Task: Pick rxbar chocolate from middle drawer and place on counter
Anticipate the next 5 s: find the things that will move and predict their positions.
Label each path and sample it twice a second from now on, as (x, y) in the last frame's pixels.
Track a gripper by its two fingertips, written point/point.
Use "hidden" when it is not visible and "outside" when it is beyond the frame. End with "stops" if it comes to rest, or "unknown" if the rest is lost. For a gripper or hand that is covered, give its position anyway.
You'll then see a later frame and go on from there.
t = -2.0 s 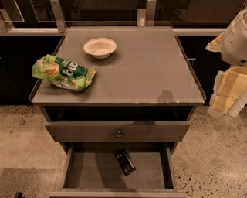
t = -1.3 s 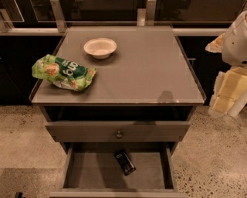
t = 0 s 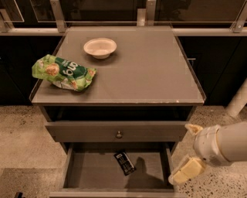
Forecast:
white robot gripper with yellow fingers: (186, 126)/(171, 181) (186, 124)/(170, 179) (186, 125)/(169, 180) (178, 147)/(163, 194) (172, 160)/(158, 196) (167, 164)/(155, 196) (166, 162)/(152, 196) (156, 161)/(140, 196) (149, 163)/(133, 196) (146, 158)/(130, 195) (136, 149)/(121, 186)

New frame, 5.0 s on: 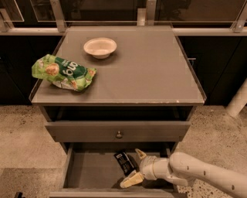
white robot gripper with yellow fingers: (136, 149)/(121, 186) (136, 148)/(121, 184) (137, 145)/(120, 181) (137, 143)/(119, 178) (135, 143)/(118, 177) (130, 142)/(113, 176) (130, 142)/(113, 176) (128, 143)/(112, 176) (128, 143)/(111, 176) (129, 146)/(112, 178) (129, 147)/(113, 179)

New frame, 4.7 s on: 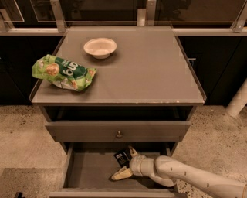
black rxbar chocolate bar: (125, 163) (125, 163) (125, 163) (125, 163) (125, 163) (125, 163) (124, 163) (124, 162) (127, 163) (132, 165) (136, 167)
white robot gripper with yellow fingers: (129, 147)/(112, 178) (130, 148)/(113, 179) (130, 149)/(113, 181) (131, 151)/(114, 183) (130, 152)/(114, 179) (127, 153)/(115, 172) (125, 155)/(117, 168) (124, 155)/(118, 166) (126, 157)/(122, 168) (130, 158)/(127, 170) (134, 160)/(132, 174)

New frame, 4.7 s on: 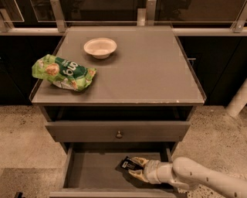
black rxbar chocolate bar: (133, 166) (138, 168) (143, 171) (148, 172) (154, 170) (158, 166) (158, 158) (157, 145) (158, 117) (156, 112) (154, 97)
white robot gripper with yellow fingers: (132, 159)/(129, 171) (135, 161)/(134, 175) (139, 163)/(139, 178) (143, 163)/(143, 180) (149, 160)/(149, 178) (153, 155)/(153, 175) (151, 149)/(152, 168) (150, 135)/(151, 155) (149, 106)/(152, 127) (148, 102)/(150, 122) (146, 87)/(149, 107)

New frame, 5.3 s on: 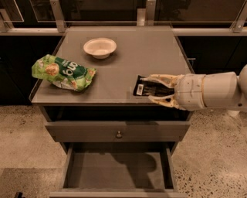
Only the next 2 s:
black rxbar chocolate bar: (154, 87) (152, 80) (151, 79) (151, 82) (151, 84)
white robot gripper with yellow fingers: (146, 79)/(149, 97) (144, 71)/(147, 89) (144, 70)/(146, 88) (144, 73)/(146, 90) (144, 75)/(146, 93)

